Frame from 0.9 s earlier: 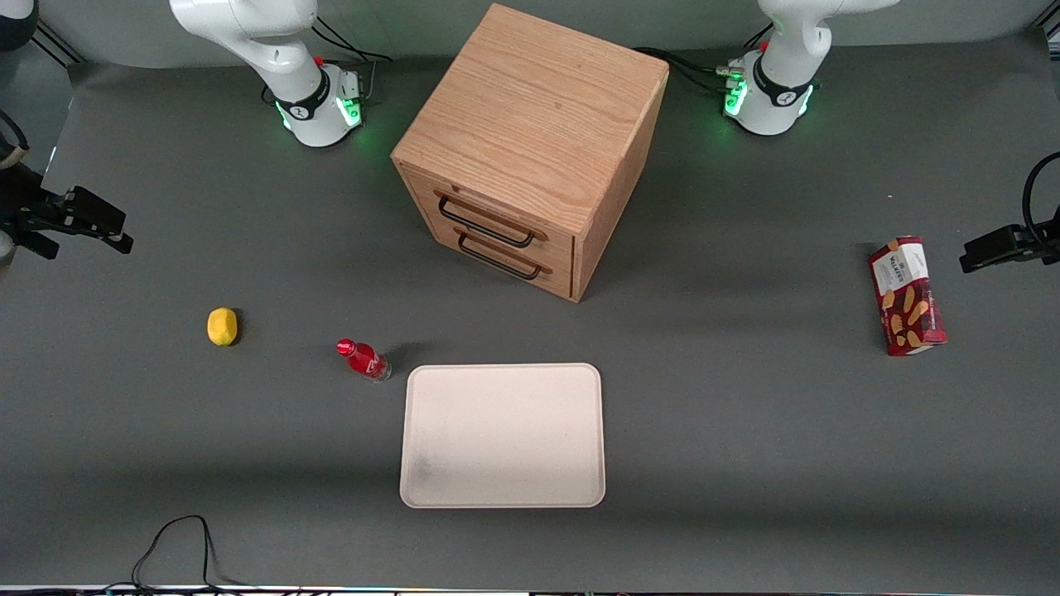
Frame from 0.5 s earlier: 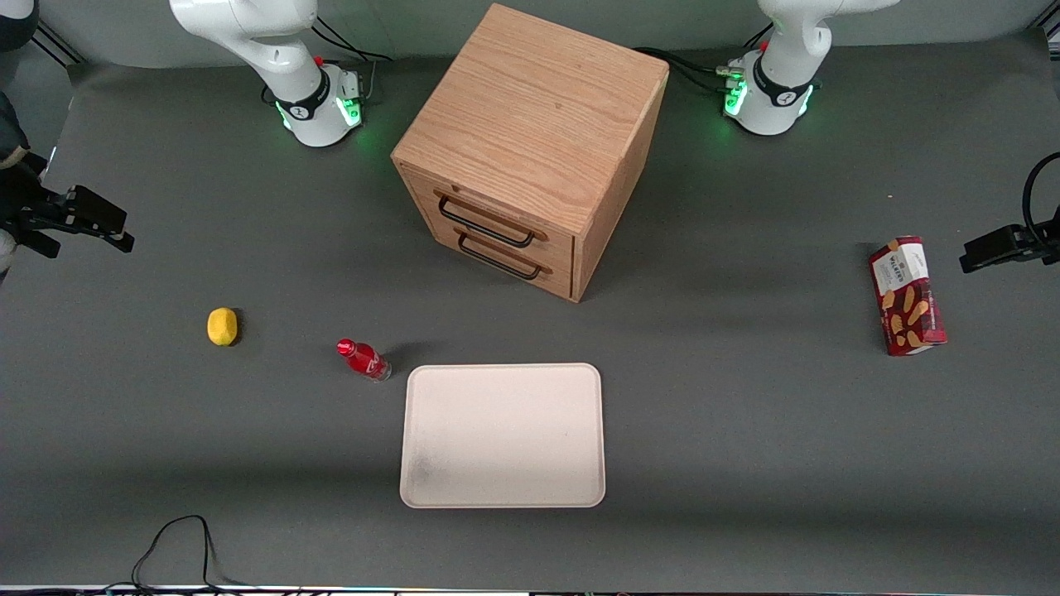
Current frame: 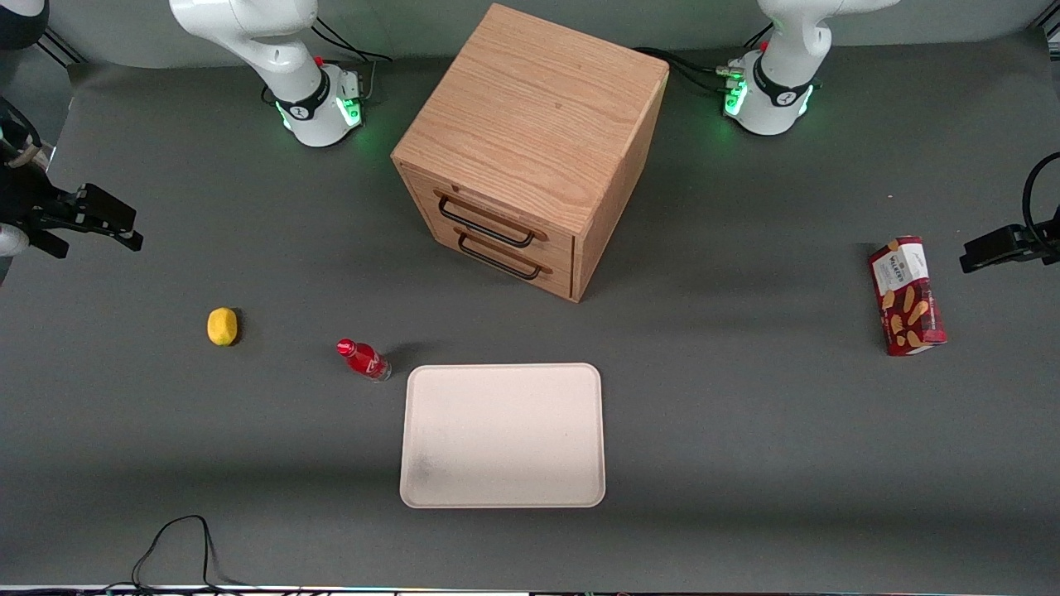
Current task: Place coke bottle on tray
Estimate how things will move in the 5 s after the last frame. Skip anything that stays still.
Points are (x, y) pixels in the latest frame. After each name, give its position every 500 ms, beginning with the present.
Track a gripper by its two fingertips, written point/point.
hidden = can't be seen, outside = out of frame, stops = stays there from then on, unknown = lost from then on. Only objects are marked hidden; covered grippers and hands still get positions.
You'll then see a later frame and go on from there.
gripper: (71, 253)/(139, 247) (73, 254)/(141, 247) (129, 273)/(195, 264) (215, 272)/(280, 267) (227, 272)/(291, 267) (277, 310)/(333, 305) (303, 337)/(355, 332) (322, 352)/(370, 348) (328, 354)/(375, 350) (345, 358)/(362, 356) (341, 356)/(358, 355)

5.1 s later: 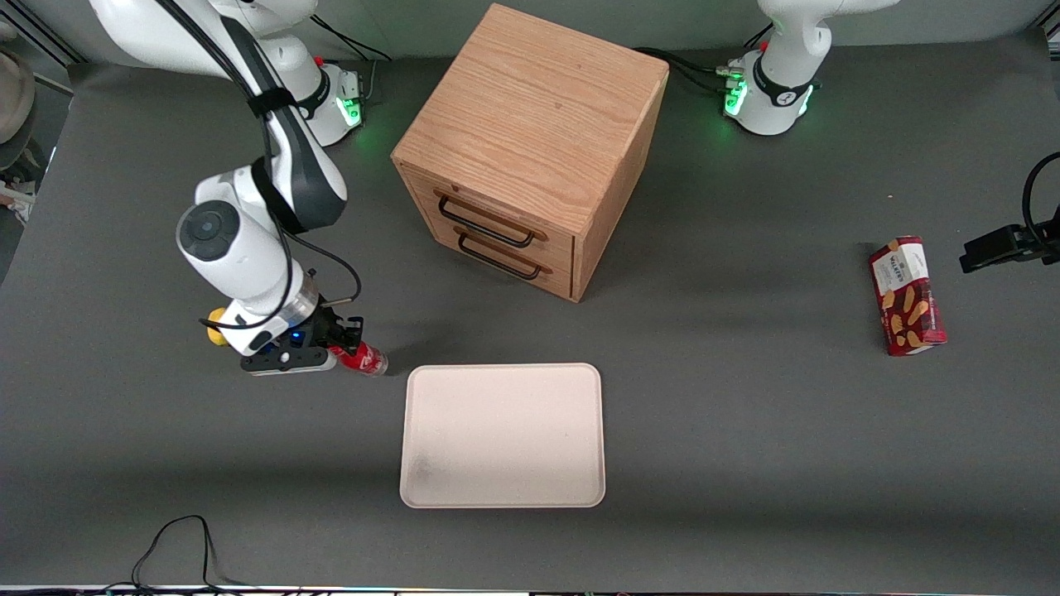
red coke bottle: (359, 356) (310, 315) (288, 304) (337, 358) (387, 388) (406, 420) (423, 441) stops
gripper: (336, 354)/(354, 352) (283, 306)/(303, 305) (249, 293)/(271, 291) (304, 357)/(327, 354) (362, 379)/(384, 377) (384, 424)/(405, 422) (405, 441)/(424, 439) (404, 445)/(430, 443) (368, 414)/(422, 417) (261, 304)/(324, 312) (113, 249)/(179, 248)

